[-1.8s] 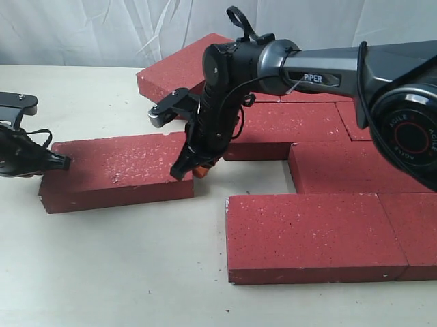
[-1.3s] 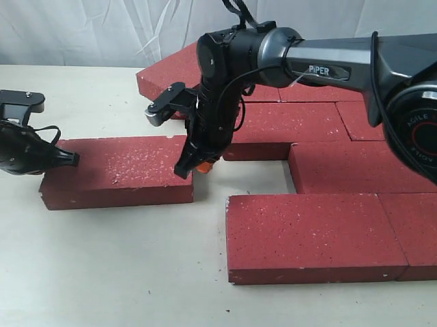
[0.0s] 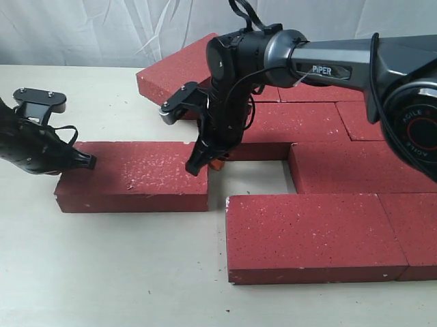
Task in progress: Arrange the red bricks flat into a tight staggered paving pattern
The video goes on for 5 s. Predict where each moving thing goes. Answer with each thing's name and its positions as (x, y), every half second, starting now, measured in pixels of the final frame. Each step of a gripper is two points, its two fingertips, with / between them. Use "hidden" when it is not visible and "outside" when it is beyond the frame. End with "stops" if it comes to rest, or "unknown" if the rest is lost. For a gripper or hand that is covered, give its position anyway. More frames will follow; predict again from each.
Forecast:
red brick with white speckles: (132, 176) (140, 177) (147, 177) (150, 178) (150, 179) (150, 179) (151, 180) (151, 180) (150, 179) (150, 181) (147, 181)
robot's left gripper: (73, 169)/(73, 169) (75, 173)/(75, 173) (89, 170)/(89, 171) (89, 172)/(89, 172) (89, 175)/(89, 176) (89, 179)/(90, 179) (89, 177)/(90, 177) (89, 177)/(89, 177) (88, 174)/(89, 174) (86, 176)/(86, 176) (82, 175)/(83, 175)
robot's right gripper: (212, 168)/(212, 168) (226, 161)/(226, 161) (230, 163)/(230, 163) (218, 122)/(218, 122) (213, 155)/(213, 155) (200, 134)/(200, 134) (203, 131)/(203, 131) (213, 143)/(213, 143) (210, 142)/(210, 142) stops

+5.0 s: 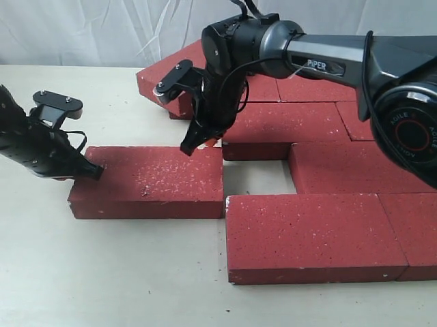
red brick with white speckles: (147, 181) (147, 181) (147, 181) (147, 181) (149, 181) (152, 181) (157, 181) (163, 181) (166, 181) (173, 180) (185, 179)
robot's left gripper: (82, 175)/(83, 175) (82, 177)/(83, 177) (82, 178)/(83, 178) (82, 181)/(83, 181) (82, 180)/(83, 181) (69, 171)/(70, 171) (81, 170)/(82, 170) (92, 171)/(92, 171) (98, 169)/(98, 169) (89, 171)/(90, 171) (119, 174)/(119, 174)
robot's right gripper: (209, 143)/(209, 143) (178, 159)/(178, 159) (177, 228)/(177, 228) (199, 223)/(199, 223) (198, 225)/(198, 225) (237, 152)/(237, 152) (279, 128)/(280, 128) (274, 125)/(274, 125) (279, 128)/(279, 128) (315, 109)/(315, 109) (311, 106)/(311, 106)

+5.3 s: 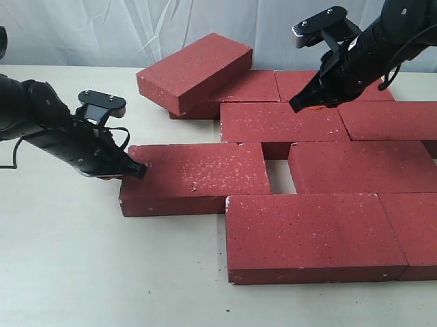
red brick with white speckles: (195, 178) (215, 177) (225, 177) stops
robot's left gripper: (127, 175)/(127, 176) (148, 173)/(148, 173) (157, 168)/(157, 168) (158, 168)/(158, 168) (138, 166)/(139, 166) (128, 135)/(128, 135) (122, 94)/(123, 94) (137, 108)/(137, 108) (136, 106)/(137, 106) (107, 87)/(107, 87) (123, 76)/(124, 76)
robot's right gripper: (310, 106)/(310, 106) (310, 106)/(310, 106) (309, 106)/(309, 106) (309, 106)/(309, 106) (309, 105)/(309, 105) (300, 93)/(300, 93) (262, 23)/(262, 23) (260, 42)/(260, 42) (251, 58)/(251, 58) (253, 51)/(253, 51) (251, 58)/(251, 58)

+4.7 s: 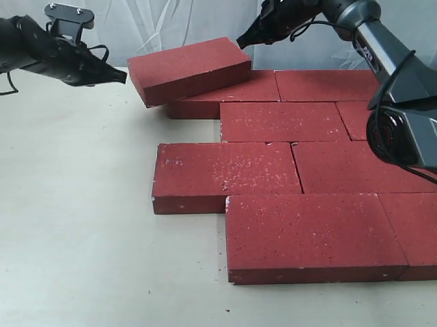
smooth red brick: (189, 72) (189, 72) (189, 70) (180, 54) (153, 63) (137, 114) (139, 122) (141, 126) (108, 130) stops
robot's left gripper: (107, 78)/(107, 78) (127, 83)/(127, 83) (135, 86)/(135, 86) (118, 56)/(118, 56) (92, 69)/(92, 69) (71, 98)/(71, 98) (27, 117)/(27, 118) (26, 121)/(27, 121) (25, 119)/(25, 119) outside (23, 138)/(23, 138)
robot's right gripper: (254, 42)/(254, 42) (248, 57)/(248, 57) (241, 50)/(241, 50) (240, 37)/(240, 37) (224, 50)/(224, 50) (176, 99)/(176, 99) (212, 89)/(212, 89) (219, 125)/(219, 125) (175, 117)/(175, 117) (180, 116)/(180, 116) (192, 113)/(192, 113)

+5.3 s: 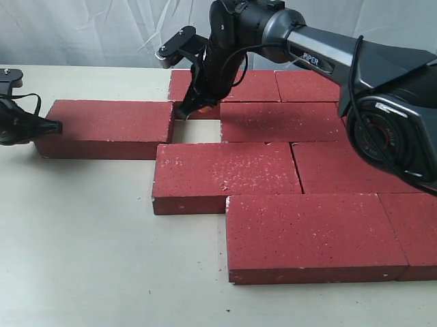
smooth red brick: (105, 129) (127, 130) (147, 130) (157, 130) stops
robot's left gripper: (38, 137)/(38, 137) (63, 137)/(64, 137) (92, 138)/(92, 138) (101, 137)/(102, 137) (89, 136)/(89, 136) (86, 122)/(87, 122) (83, 108)/(84, 108) (78, 108)/(79, 108) (83, 119)/(83, 119) (39, 84)/(39, 84) outside
robot's right gripper: (201, 110)/(201, 110) (207, 110)/(207, 110) (208, 110)/(208, 110) (210, 111)/(210, 111) (213, 108)/(213, 108) (181, 108)/(181, 108) (249, 104)/(249, 104) (398, 88)/(398, 88) outside outside outside

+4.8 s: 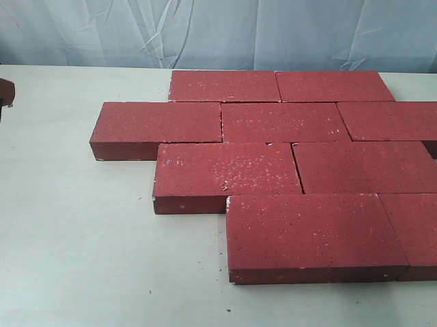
robot's left gripper: (7, 91)/(8, 91) outside outside outside outside outside outside stops

